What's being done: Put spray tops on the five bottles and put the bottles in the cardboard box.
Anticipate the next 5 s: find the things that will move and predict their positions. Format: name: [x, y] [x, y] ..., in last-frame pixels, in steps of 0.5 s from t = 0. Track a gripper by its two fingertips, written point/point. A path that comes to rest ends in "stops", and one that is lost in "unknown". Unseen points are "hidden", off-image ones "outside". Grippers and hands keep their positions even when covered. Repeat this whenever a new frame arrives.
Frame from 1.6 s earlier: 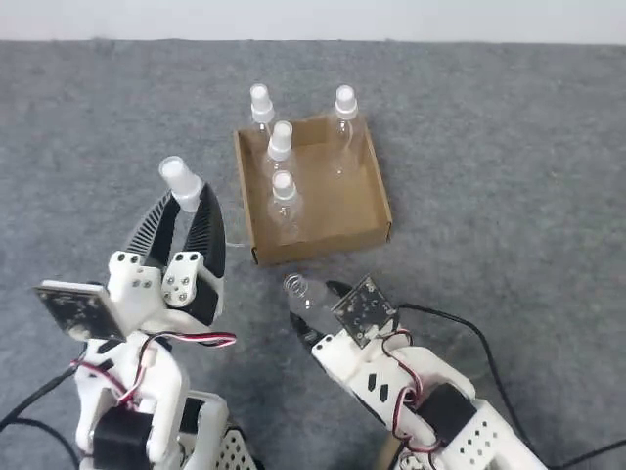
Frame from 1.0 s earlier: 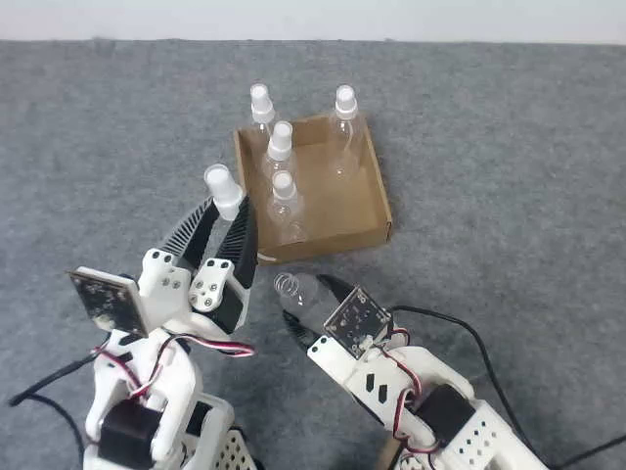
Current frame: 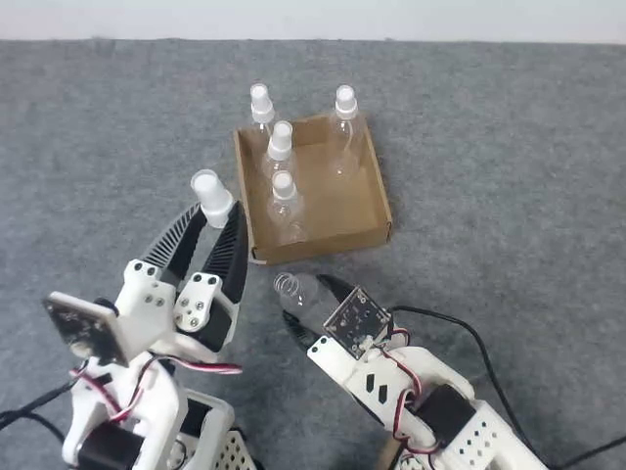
white spray top: [214, 200] [234, 205] [253, 211] [270, 216] [276, 218] [283, 222] [297, 231] [305, 231] [304, 230] [300, 232] [296, 233]
clear plastic bottle: [311, 303] [311, 303] [311, 303] [311, 302] [312, 302] [314, 298] [325, 288] [329, 282] stops
left gripper: [202, 203]/[239, 201] [220, 207]/[256, 208] [239, 211]/[274, 215] [256, 215]/[289, 221] [262, 215]/[293, 222] [269, 218]/[301, 226] [283, 227]/[314, 237] [292, 233]/[327, 249] [279, 232]/[323, 250] [254, 228]/[307, 244] [231, 220]/[290, 231]
right gripper: [283, 310]/[317, 275] [282, 310]/[317, 275] [282, 310]/[317, 274] [282, 309]/[317, 274] [282, 309]/[317, 274] [285, 306]/[320, 272] [295, 298]/[328, 260] [302, 292]/[335, 252] [302, 287]/[337, 251] [298, 281]/[337, 251] [294, 276]/[336, 251]

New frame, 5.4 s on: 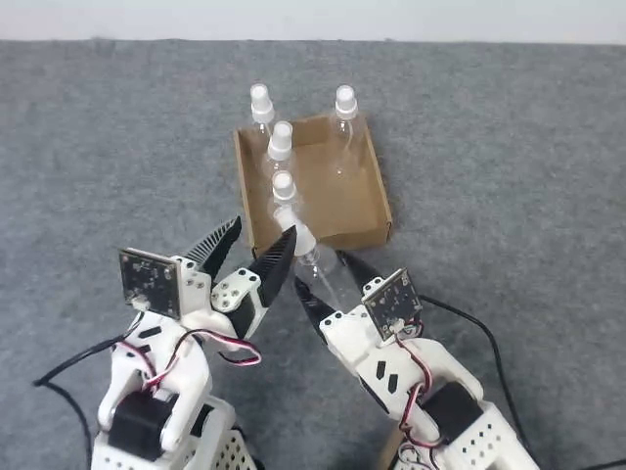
white spray top: [296, 233] [296, 233] [296, 233] [295, 233] [287, 234] [279, 235] [285, 237] [301, 250] [309, 256] [332, 242] [357, 227]
clear plastic bottle: [327, 280] [327, 280] [327, 280] [325, 280] [314, 278] [304, 275] [302, 274] [309, 278] [314, 278] [335, 264] [358, 250]
left gripper: [240, 216]/[295, 225] [279, 234]/[314, 246] [285, 245]/[325, 265] [285, 252]/[328, 277] [256, 240]/[299, 258] [227, 228]/[271, 238] [224, 225]/[268, 231] [238, 228]/[285, 234] [222, 225]/[270, 226] [191, 221]/[228, 218] [181, 218]/[206, 214]
right gripper: [294, 276]/[336, 251] [294, 276]/[336, 251] [294, 277]/[336, 251] [293, 277]/[335, 250] [284, 276]/[325, 246] [274, 275]/[316, 243] [272, 274]/[313, 240] [277, 276]/[319, 242] [284, 274]/[326, 245] [308, 257]/[351, 236] [331, 241]/[376, 224]

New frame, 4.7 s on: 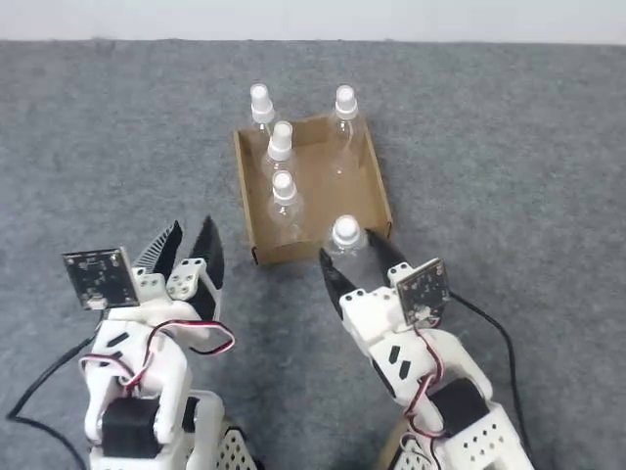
white spray top: [346, 233] [364, 224] [381, 214] [390, 201] [392, 186] [395, 171] [388, 157] [377, 146] [367, 135] [358, 126] [356, 129]
clear plastic bottle: [348, 256] [365, 247] [381, 238] [388, 225] [389, 210] [390, 195] [384, 183] [375, 174] [366, 166] [358, 158] [355, 162]
left gripper: [178, 220]/[208, 215] [184, 216]/[204, 213] [189, 212]/[199, 211] [192, 210]/[198, 210] stops
right gripper: [321, 248]/[366, 229] [337, 237]/[383, 221] [353, 227]/[401, 213] [360, 213]/[409, 200] [360, 198]/[412, 185] [361, 183]/[414, 170] [355, 171]/[407, 158] [347, 162]/[397, 149] [339, 153]/[387, 141] [332, 145]/[379, 135] [330, 150]/[375, 143]

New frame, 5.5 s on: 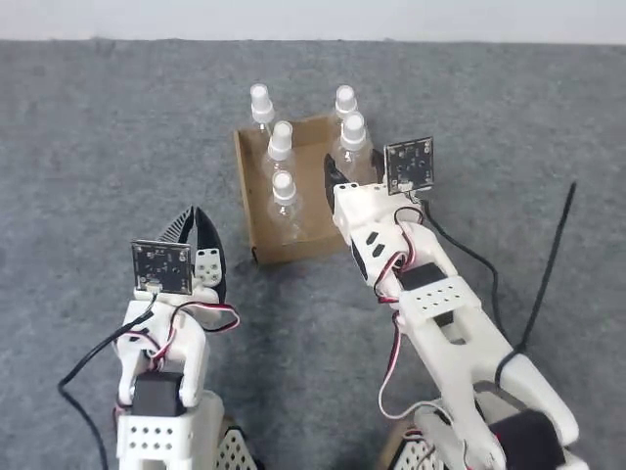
white spray top: [353, 132] [350, 141] [348, 152] [348, 150] [347, 149] [347, 149] [347, 149] [347, 149] [371, 176] [374, 185] [369, 184]
clear plastic bottle: [352, 164] [350, 173] [348, 183] [348, 182] [347, 180] [347, 180] [347, 180] [347, 180] [354, 190] [355, 195] [353, 196]
right gripper: [328, 154]/[373, 149] [327, 164]/[372, 160] [326, 174]/[370, 169] [325, 173]/[369, 168] [325, 171]/[368, 167] [325, 170]/[368, 166] [325, 170]/[368, 166] [325, 170]/[368, 166] [331, 180]/[378, 173] stops

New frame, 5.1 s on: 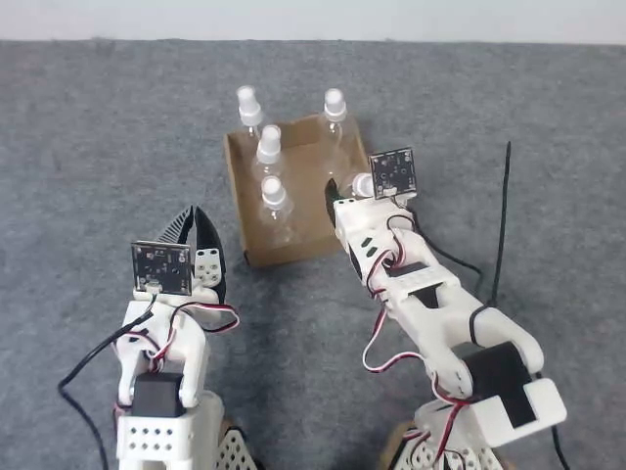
white spray top: [368, 184] [362, 173] [360, 168] [360, 168] [359, 167] hidden hidden hidden hidden hidden hidden
clear bottle with spray top: [255, 134] [245, 143] [242, 145] [245, 144] stops
right gripper: [331, 178]/[378, 172] [327, 178]/[374, 167] [326, 176]/[373, 164] [326, 176]/[372, 164] [327, 176]/[372, 164] [331, 178]/[375, 166] [329, 177]/[373, 166] [325, 174]/[369, 163] [323, 173]/[367, 160] [317, 174]/[363, 160] [319, 180]/[366, 165]

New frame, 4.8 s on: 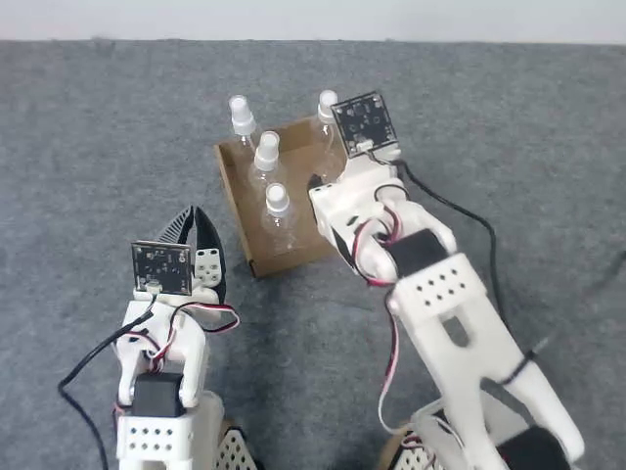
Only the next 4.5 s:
right gripper: [314, 174]/[361, 160] [326, 189]/[375, 173] [339, 203]/[388, 186] [352, 200]/[401, 182] [375, 196]/[405, 186] [419, 204]/[443, 198] [421, 229]/[444, 224] [406, 249]/[427, 246] [402, 272]/[421, 269] [400, 296]/[419, 294]

